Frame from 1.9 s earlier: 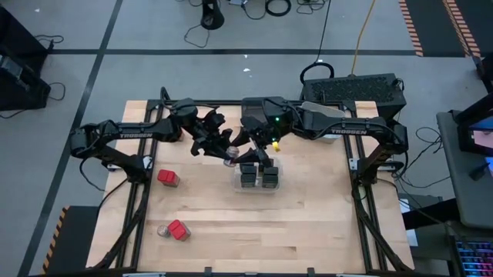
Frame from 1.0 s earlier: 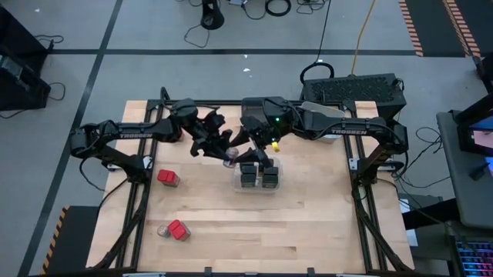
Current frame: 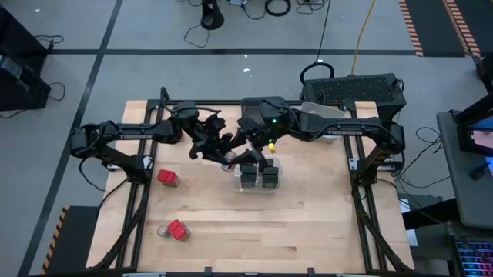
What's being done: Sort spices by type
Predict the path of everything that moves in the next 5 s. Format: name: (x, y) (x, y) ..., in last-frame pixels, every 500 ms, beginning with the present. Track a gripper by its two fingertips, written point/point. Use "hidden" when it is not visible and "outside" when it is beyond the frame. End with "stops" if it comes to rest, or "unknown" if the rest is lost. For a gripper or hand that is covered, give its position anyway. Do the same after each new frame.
small spice jar with silver lid: (230, 161) (229, 162) (229, 160) (234, 148) (241, 132) hidden hidden hidden hidden hidden hidden
robot's left gripper: (236, 160)/(228, 163) (235, 160)/(228, 163) (235, 158)/(228, 161) (232, 152)/(223, 156) (230, 136)/(223, 140) (227, 132)/(227, 140) (224, 119)/(226, 129) stops
robot's right gripper: (229, 162)/(225, 149) (230, 165)/(225, 153) (230, 161)/(227, 155) (233, 153)/(230, 147) (257, 117)/(258, 111) (295, 107)/(301, 102) (309, 111)/(315, 108) (316, 112)/(323, 111) (321, 115)/(328, 115) stops

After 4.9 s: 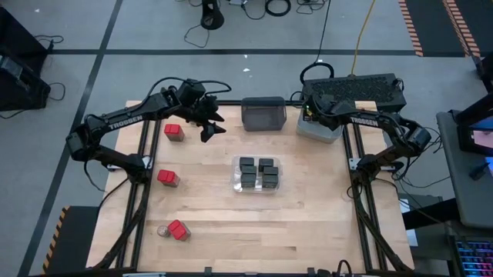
robot's left gripper: (224, 121)/(226, 131) (226, 124)/(227, 134) (226, 124)/(227, 135) (226, 124)/(227, 135) (226, 125)/(227, 135) (227, 123)/(228, 134) (227, 123)/(228, 133) (227, 124)/(228, 134) (226, 126)/(227, 136) (204, 121)/(210, 130) (186, 117)/(195, 123)
robot's right gripper: (320, 113)/(327, 114) (320, 116)/(327, 117) (316, 114)/(328, 115) (312, 108)/(325, 109) (316, 121)/(327, 121) (319, 143)/(319, 143) (331, 144)/(331, 144) (337, 133)/(337, 133) (336, 129)/(336, 129) (303, 103)/(303, 103) (281, 97)/(282, 97)

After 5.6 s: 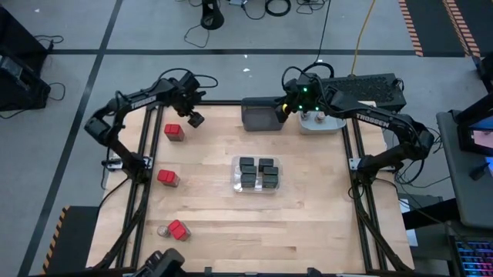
small spice jar with silver lid: hidden hidden hidden hidden hidden hidden (213, 125) (220, 129) (227, 133) (223, 141) (223, 144)
robot's left gripper: (189, 115)/(197, 123) (189, 112)/(198, 122) (190, 120)/(198, 129) (192, 121)/(197, 127) (196, 119)/(201, 125) (201, 119)/(206, 125) (213, 125)/(215, 131) (233, 126)/(233, 133) (232, 130)/(233, 138) (222, 140)/(224, 147) (222, 144)/(224, 152)
robot's right gripper: (271, 104)/(274, 101) (270, 105)/(274, 102) (270, 105)/(273, 102) (270, 106)/(274, 103) (268, 111)/(271, 108) (266, 115)/(269, 112) (264, 119)/(267, 116) (254, 124)/(256, 119) (272, 133)/(275, 129) (272, 134)/(275, 130) (269, 128)/(272, 124)

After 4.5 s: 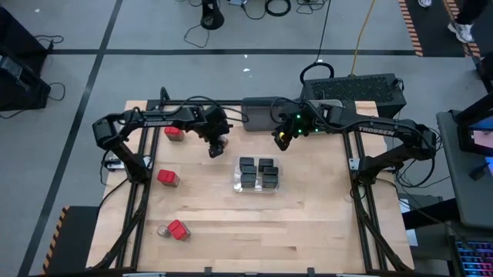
robot's left gripper: (222, 140)/(224, 147) (222, 144)/(224, 152) (222, 147)/(224, 155) (222, 147)/(224, 156) (222, 147)/(224, 156) (222, 144)/(225, 155) (222, 139)/(225, 151) (215, 132)/(219, 144) (217, 118)/(221, 129) (205, 100)/(209, 111) (195, 94)/(201, 104)
robot's right gripper: (272, 134)/(275, 130) (269, 128)/(272, 124) (270, 129)/(273, 125) (270, 127)/(273, 123) (271, 123)/(275, 119) (271, 122)/(275, 118) (270, 121)/(273, 117) (261, 113)/(264, 109) (266, 93)/(268, 88) (244, 112)/(247, 107) (224, 131)/(228, 123)

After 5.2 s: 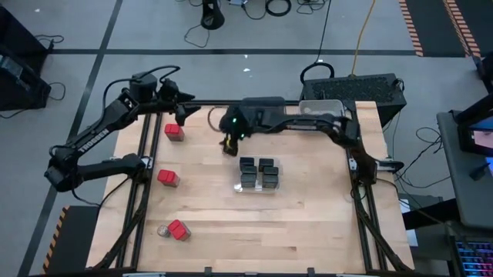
robot's left gripper: (195, 97)/(201, 107) (196, 99)/(201, 110) (197, 100)/(202, 111) (197, 101)/(202, 111) (197, 101)/(202, 112) (197, 102)/(202, 113) (198, 102)/(202, 113) (198, 99)/(202, 110) (199, 94)/(204, 104) (204, 94)/(210, 101) (208, 98)/(212, 105)
robot's right gripper: (219, 143)/(222, 134) (220, 152)/(223, 143) (224, 151)/(228, 142) (223, 152)/(227, 143) (224, 151)/(227, 144) (224, 150)/(227, 144) (218, 144)/(222, 138) (235, 128)/(239, 121) (298, 112)/(305, 108) (307, 116)/(313, 114) (303, 120)/(309, 117)

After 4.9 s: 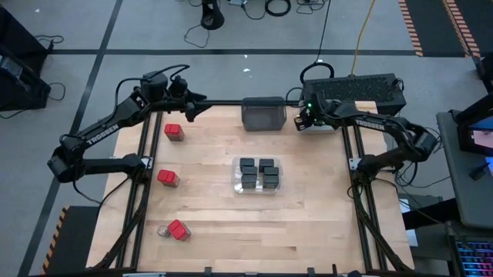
robot's left gripper: (207, 97)/(212, 105) (208, 98)/(213, 105) (208, 98)/(213, 105) (208, 98)/(213, 105) (202, 118)/(207, 125) (177, 169)/(177, 182) (166, 190)/(166, 205) (163, 205)/(160, 222) (156, 216)/(154, 233) (163, 226)/(161, 243) (165, 224)/(164, 240)
robot's right gripper: (304, 119)/(310, 116) (301, 121)/(307, 118) (299, 123)/(308, 120) (300, 115)/(310, 112) (287, 118)/(294, 114) (274, 119)/(279, 114) (269, 137)/(272, 129) (259, 148)/(262, 139) (231, 175)/(234, 164) (231, 189)/(233, 177) (231, 192)/(233, 179)

